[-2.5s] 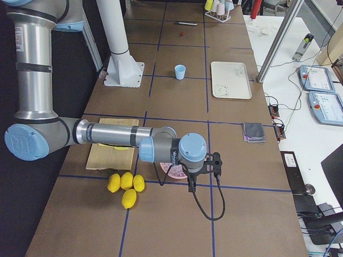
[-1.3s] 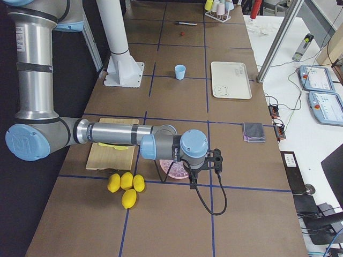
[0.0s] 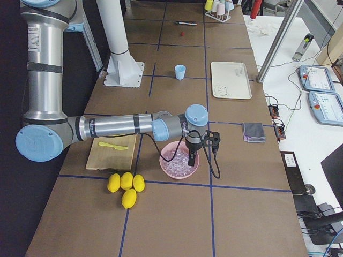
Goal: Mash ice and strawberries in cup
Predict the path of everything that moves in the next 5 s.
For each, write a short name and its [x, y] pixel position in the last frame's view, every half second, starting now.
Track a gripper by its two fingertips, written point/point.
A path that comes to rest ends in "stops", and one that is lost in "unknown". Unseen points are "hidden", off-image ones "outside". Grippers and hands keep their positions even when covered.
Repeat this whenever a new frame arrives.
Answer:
clear ice cube: [185, 164] [185, 164] [185, 164] [185, 164] [185, 164] [185, 164] [185, 164] [185, 164] [186, 163] [187, 161] [189, 155]
robot's right gripper: [194, 148]/[192, 164] [191, 149]/[189, 164] [188, 150]/[186, 163] [186, 153]/[185, 164] [186, 155]/[185, 166] [185, 156]/[184, 166] [185, 157]/[184, 166] [184, 157]/[184, 165] [184, 157]/[183, 165] [185, 157]/[184, 163] [187, 155]/[187, 160]

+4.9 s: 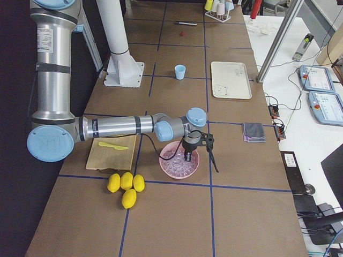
clear ice cube: [188, 159] [194, 136] [200, 113] [200, 89] [191, 71] [183, 68] [181, 67] hidden hidden hidden hidden
robot's right gripper: [186, 156]/[186, 161] [194, 143]/[194, 148] [204, 115]/[204, 120] [200, 83]/[200, 87] [190, 67]/[190, 70] [184, 66]/[183, 69] [181, 64]/[181, 67] [179, 64]/[179, 67] [179, 64]/[179, 67] [181, 60]/[181, 68] [184, 58]/[184, 67]

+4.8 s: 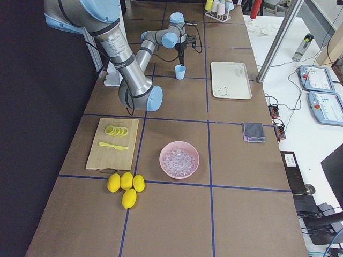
robot's left gripper: outside outside outside outside [196, 1]/[196, 5] [195, 8]/[194, 12] [194, 11]/[194, 15] stops
robot's right gripper: [183, 58]/[183, 66] [186, 61]/[186, 71] [187, 79]/[189, 90] [186, 103]/[191, 114] [183, 118]/[190, 130] [183, 131]/[191, 144] [181, 139]/[189, 151] [180, 145]/[187, 155] [179, 149]/[186, 158] stops

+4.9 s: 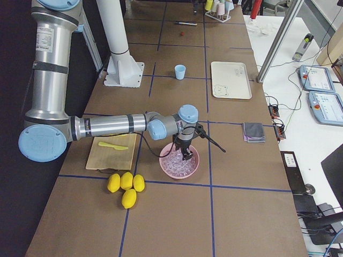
clear ice cube: [185, 159] [185, 159] [185, 159] [185, 159] [185, 159] [185, 159] [185, 159] [186, 158] [189, 143] [192, 121] [195, 99]
robot's right gripper: [177, 150]/[184, 159] [177, 152]/[183, 160] [177, 153]/[183, 160] [177, 153]/[182, 160] [176, 152]/[181, 159] [176, 152]/[180, 160] [175, 153]/[180, 160] [177, 154]/[179, 158] [179, 148]/[182, 152] [185, 129]/[188, 133] [191, 98]/[193, 102]

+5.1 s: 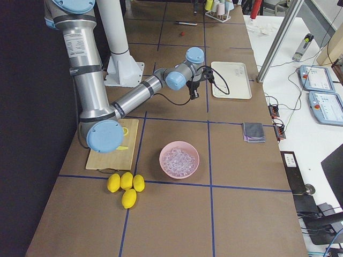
clear ice cube: [195, 97] [186, 80] [180, 68] [180, 66] hidden hidden hidden hidden hidden hidden hidden
robot's right gripper: [191, 94]/[193, 98] [185, 71]/[185, 74] [179, 66]/[179, 69] [180, 64]/[180, 67] [180, 64]/[180, 66] [180, 62]/[180, 66] [180, 58]/[180, 66] [181, 60]/[182, 68] [182, 76]/[185, 85] [180, 101]/[186, 112] [175, 128]/[183, 141]

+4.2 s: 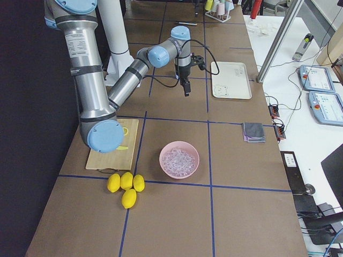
robot's right gripper: [182, 85]/[187, 96] [178, 114]/[185, 126] [174, 134]/[182, 147] [172, 146]/[181, 159] [171, 153]/[180, 165] [173, 158]/[181, 169] [172, 160]/[178, 170] [172, 160]/[178, 168] stops

